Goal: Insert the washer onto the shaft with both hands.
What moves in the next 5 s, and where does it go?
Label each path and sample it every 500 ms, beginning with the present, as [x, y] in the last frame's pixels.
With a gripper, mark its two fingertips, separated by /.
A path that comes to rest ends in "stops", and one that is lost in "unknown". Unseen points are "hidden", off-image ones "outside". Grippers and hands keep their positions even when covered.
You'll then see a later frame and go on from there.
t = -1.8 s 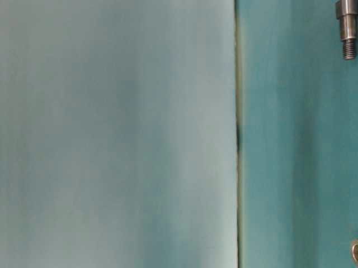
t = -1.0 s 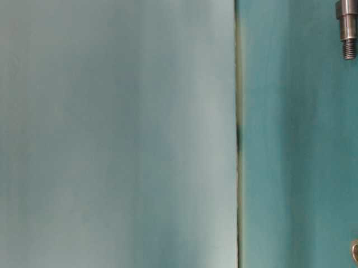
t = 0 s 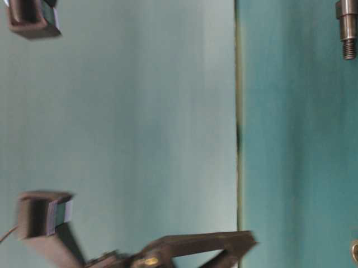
left gripper: [256, 242]/[252, 236] [295, 251]/[291, 244] [326, 257]/[323, 249] [334, 254]/[322, 244] [353, 262]/[320, 245] [357, 267]/[337, 253] [357, 265]/[344, 248] [357, 259]/[346, 242] stops
right gripper: outside outside [286, 8]/[283, 13] [295, 6]/[283, 16] [314, 1]/[280, 22] [328, 3]/[291, 25] [345, 1]/[305, 23] [351, 1]/[311, 23] [355, 1]/[320, 20] [357, 0]/[328, 17] [357, 0]/[332, 19]

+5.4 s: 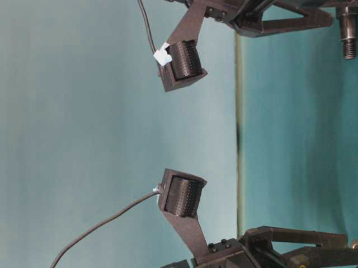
threaded steel shaft: [348, 28] [348, 28] [348, 28] [348, 28] [348, 28] [348, 28] [347, 28] [344, 28] [344, 28] [340, 27] [333, 28]
metal washer: [356, 252] [356, 252] [356, 252] [356, 252] [356, 252] [356, 252] [356, 252] [356, 252] [356, 252] [346, 244] [327, 230]
left gripper: [357, 257]/[347, 241] [357, 257]/[347, 241] [357, 257]/[347, 241] [357, 255]/[351, 243] [357, 252]/[356, 247] [357, 252]/[356, 247] [357, 252]/[356, 247] [357, 252]/[356, 247] [357, 252]/[356, 247] [353, 246]/[347, 241] [338, 233]/[329, 228]
right gripper: [357, 1]/[332, 20] [357, 0]/[335, 18] [357, 0]/[337, 18] [357, 1]/[341, 16] [357, 2]/[348, 12] [357, 4]/[351, 10] [357, 5]/[351, 10] [356, 5]/[349, 10] [356, 5]/[349, 10] [353, 4]/[345, 9] [348, 5]/[340, 9]

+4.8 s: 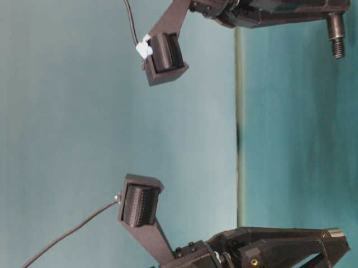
threaded steel shaft: [335, 26] [331, 30] [320, 27] [313, 30] [300, 32] [306, 37] [313, 42] [314, 46] [308, 54] [302, 61] [300, 65]
metal washer: [336, 240] [315, 218] [285, 197] [258, 178] [245, 170] [251, 150] [253, 146] [264, 127] [267, 117] [270, 111] [275, 101]
left gripper: [347, 243]/[338, 237] [325, 220]/[316, 216] [293, 199]/[285, 196] [266, 178]/[258, 178] [253, 169]/[245, 170] [258, 148]/[251, 150] [260, 142]/[253, 146] [271, 123]/[264, 127] [274, 112]/[268, 117] [277, 105]/[271, 111] [283, 94]/[277, 101]
right gripper: [348, 3]/[341, 8] [347, 7]/[339, 11] [338, 6]/[331, 8] [334, 9]/[327, 11] [323, 12]/[317, 14] [330, 16]/[323, 18] [337, 23]/[329, 23] [338, 27]/[331, 27] [332, 38]/[327, 34] [326, 46]/[321, 41] [324, 50]/[320, 45]

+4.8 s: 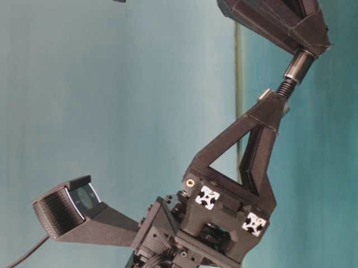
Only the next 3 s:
threaded steel shaft: [300, 65] [300, 65] [300, 65] [300, 66] [298, 67] [294, 69] [295, 71]
metal washer: [274, 103] [279, 98] [285, 83] [290, 78] [295, 72] [299, 67] [299, 67]
left gripper: [281, 96]/[275, 102] [286, 91]/[280, 98] [293, 76]/[286, 83] [298, 70]/[292, 77] [303, 64]/[297, 71] [306, 58]/[299, 66] [312, 58]/[300, 67]
right gripper: [324, 50]/[319, 45] [324, 50]/[320, 45] [325, 50]/[321, 44] [325, 51]/[321, 45] [324, 54]/[319, 47] [323, 57]/[318, 50] [322, 59]/[317, 51]

